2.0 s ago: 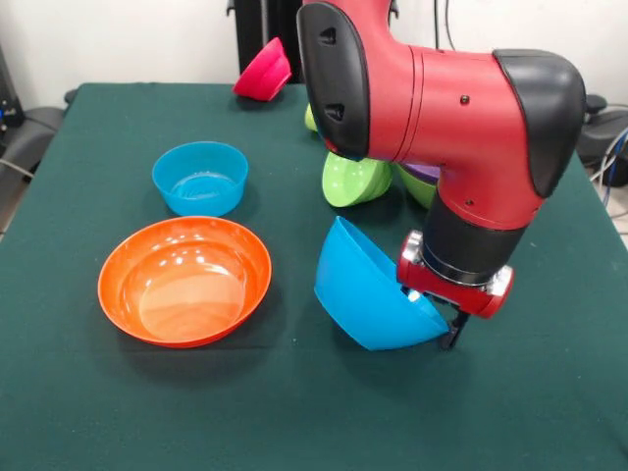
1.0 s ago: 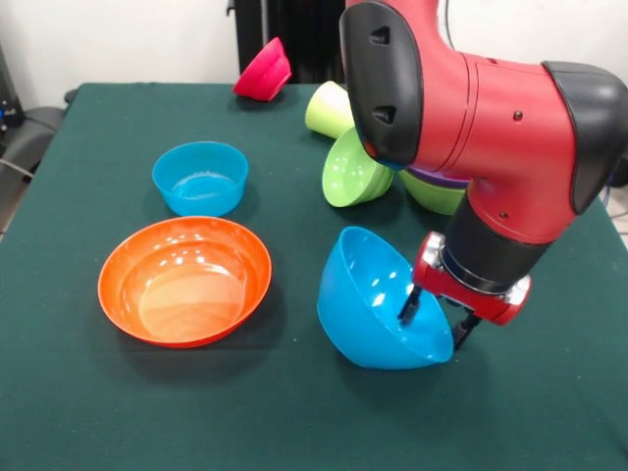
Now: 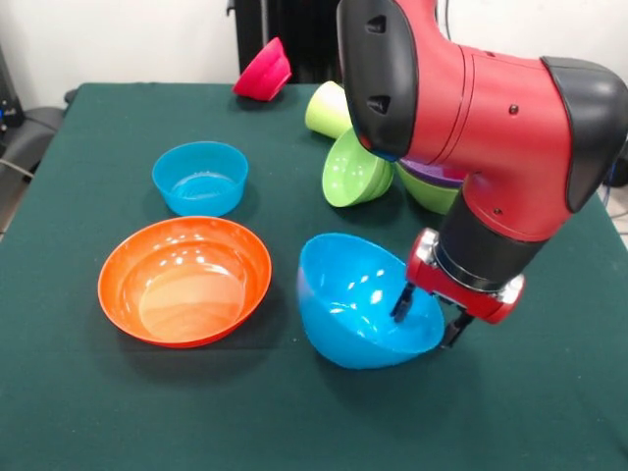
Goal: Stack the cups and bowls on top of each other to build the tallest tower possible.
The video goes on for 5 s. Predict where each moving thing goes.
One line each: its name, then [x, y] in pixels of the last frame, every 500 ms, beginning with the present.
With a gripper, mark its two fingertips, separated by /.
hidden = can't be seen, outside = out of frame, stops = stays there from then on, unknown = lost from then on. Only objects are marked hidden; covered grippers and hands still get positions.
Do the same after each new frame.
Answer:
large blue bowl: [368, 301] [347, 310] [337, 311] [342, 290] [351, 211] [367, 122] [415, 38] [429, 40] [419, 58] [423, 55] [435, 47]
gripper: [441, 342]/[406, 323] [422, 337]/[391, 319] [402, 328]/[402, 328] [409, 319]/[409, 319] [416, 239]/[416, 239] [436, 139]/[436, 139] [484, 51]/[484, 51] [491, 55]/[491, 55] [474, 76]/[474, 76] [484, 68]/[484, 68] [491, 61]/[491, 61]

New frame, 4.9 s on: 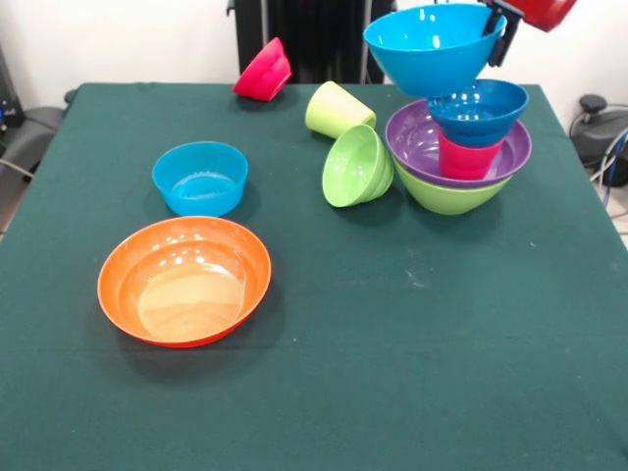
large blue bowl: [434, 48] [439, 44] [443, 48] [450, 46] [449, 52] [458, 51] [464, 51] [467, 51] [471, 52] stops
gripper: [490, 62]/[490, 62] [490, 63]/[490, 63] [500, 62]/[500, 62] [511, 55]/[511, 55] [510, 66]/[510, 66] [512, 70]/[512, 70] [519, 71]/[519, 71] [520, 71]/[520, 71] [524, 79]/[524, 79] stops

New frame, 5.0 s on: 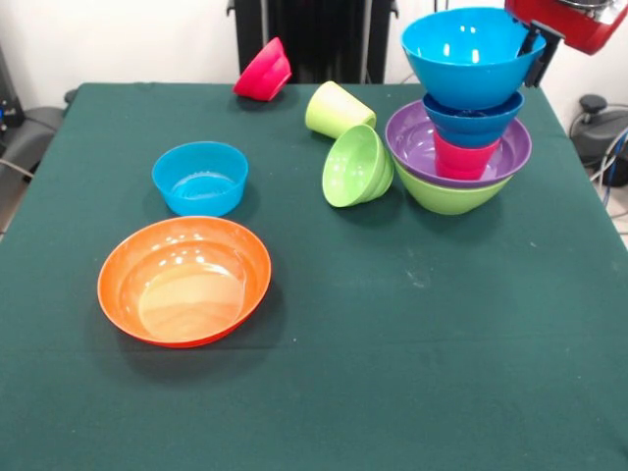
large blue bowl: [473, 56] [474, 65] [474, 70] [474, 72] [474, 72] [474, 72] [474, 72] [474, 72] [466, 74] [470, 76] [472, 76]
gripper: [527, 82]/[527, 82] [531, 90]/[531, 90] [533, 95]/[533, 95] [533, 95]/[533, 95] [548, 107]/[514, 89] [545, 110]/[511, 92] [545, 110]/[511, 91] [542, 93]/[507, 74] [524, 51]/[489, 30] [507, 29]/[470, 8] [499, 25]/[463, 5]

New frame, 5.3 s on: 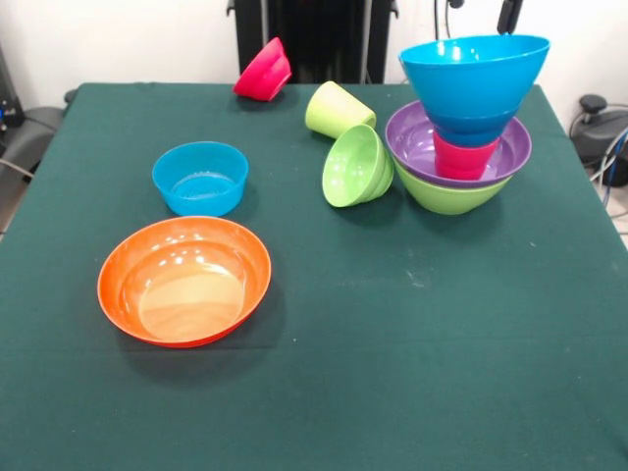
orange bowl: [185, 282] [185, 282] [185, 282] [185, 282] [185, 282] [185, 282] [185, 282] [185, 282] [185, 270] [174, 252] [170, 252]
gripper: [501, 27]/[464, 7] [495, 37]/[458, 17] [439, 39]/[405, 17] [364, 54]/[334, 31] [290, 102]/[262, 78] [263, 149]/[236, 125] [244, 191]/[218, 169] [230, 220]/[205, 199] [238, 226]/[213, 206] [255, 244]/[228, 224] [259, 246]/[230, 226]

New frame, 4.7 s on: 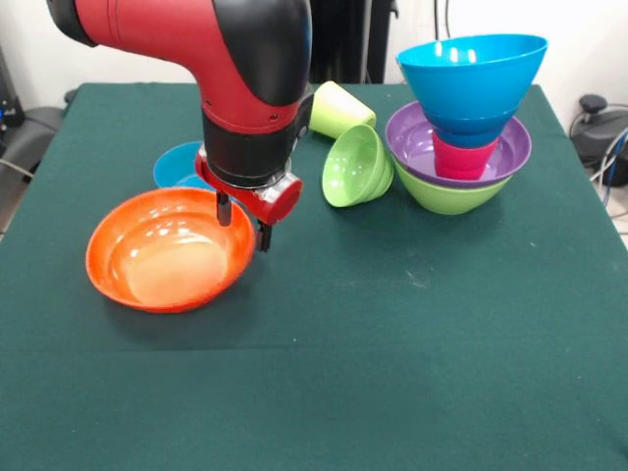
orange bowl: [171, 249] [170, 255] [170, 256] [171, 257] [156, 253] [151, 251] [153, 198] [185, 101] [254, 53] [349, 18] [381, 2]
gripper: [257, 247]/[230, 227] [254, 250]/[224, 230] [245, 265]/[214, 245] [256, 283]/[227, 265] [227, 282]/[221, 279] [224, 280]/[220, 278] [222, 218]/[222, 218] [255, 118]/[255, 118] [336, 54]/[336, 54] [437, 4]/[437, 4] outside

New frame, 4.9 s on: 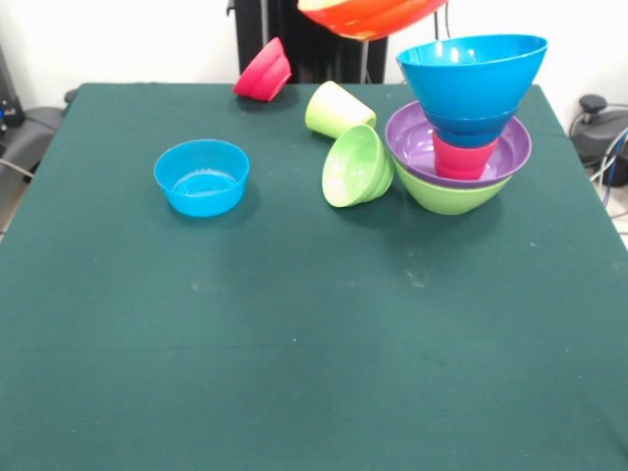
large blue bowl: [472, 77] [472, 77] [472, 77] [469, 76] [458, 74] [434, 65] [418, 60] [401, 64] [387, 70] [384, 72] [399, 79]
orange bowl: [378, 2] [395, 4] [424, 8] [456, 13] [457, 15] [440, 17] [425, 18] [407, 29] [394, 40] [391, 43] [404, 47]
small dark blue bowl: [470, 117] [470, 117] [470, 117] [468, 116] [459, 113] [435, 101] [422, 96] [410, 101] [402, 108] [401, 110] [417, 115]
pink cup: [463, 153] [463, 153] [463, 153] [462, 153] [457, 151] [441, 144] [432, 140] [429, 140] [428, 141] [430, 141] [447, 147]
gripper: outside outside outside [532, 11]/[532, 11] [522, 24]/[522, 24] [500, 27]/[500, 27] [492, 28]/[492, 28] [469, 48]/[469, 48] [454, 63]/[454, 63] [453, 64]/[453, 64] [464, 66]/[464, 66]

